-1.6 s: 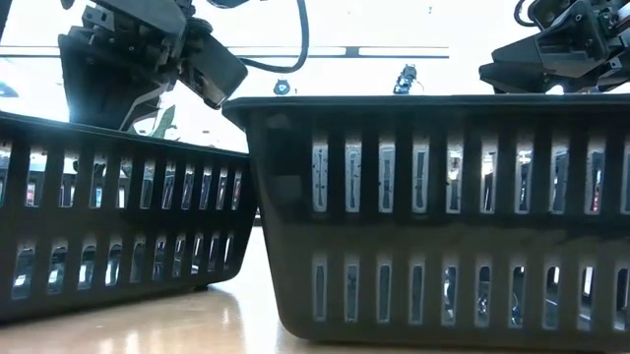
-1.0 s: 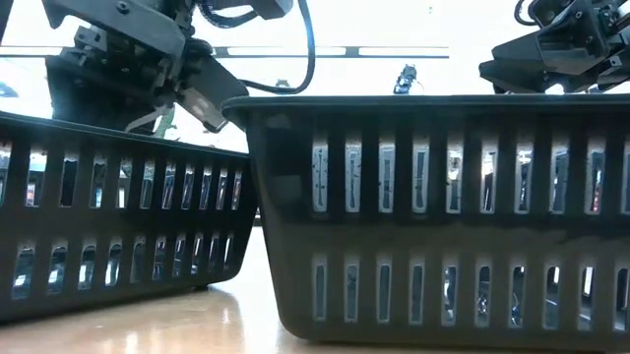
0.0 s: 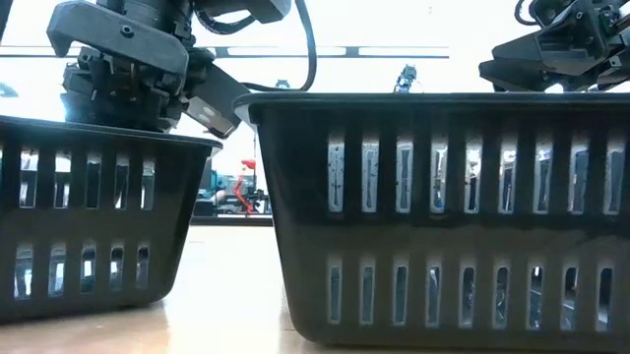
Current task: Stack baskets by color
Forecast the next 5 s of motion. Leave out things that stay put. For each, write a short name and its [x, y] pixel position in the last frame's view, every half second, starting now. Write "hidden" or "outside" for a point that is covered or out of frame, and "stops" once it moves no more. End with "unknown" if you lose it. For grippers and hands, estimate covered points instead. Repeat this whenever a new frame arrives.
black slotted plastic basket: [64, 216] [197, 122] [330, 29] [367, 22] [283, 84] [284, 124] [313, 156] [325, 169] stops
black slotted plastic basket: [472, 219] [472, 219] [472, 219] [466, 219] [336, 179] [313, 183] [326, 200] [331, 206] stops

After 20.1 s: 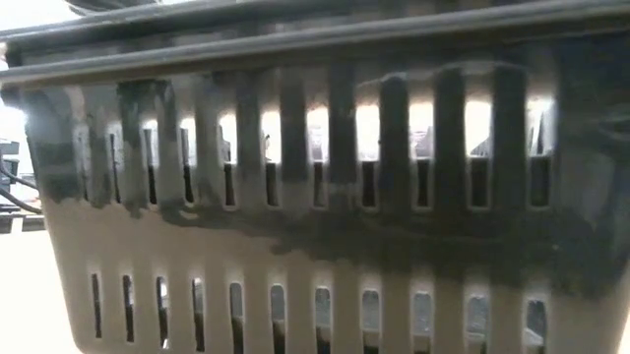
black slotted plastic basket: [331, 206] [331, 206] [331, 206] [331, 206] [331, 206] [331, 206] [331, 206] [331, 206] [331, 206] [331, 206] [374, 201]

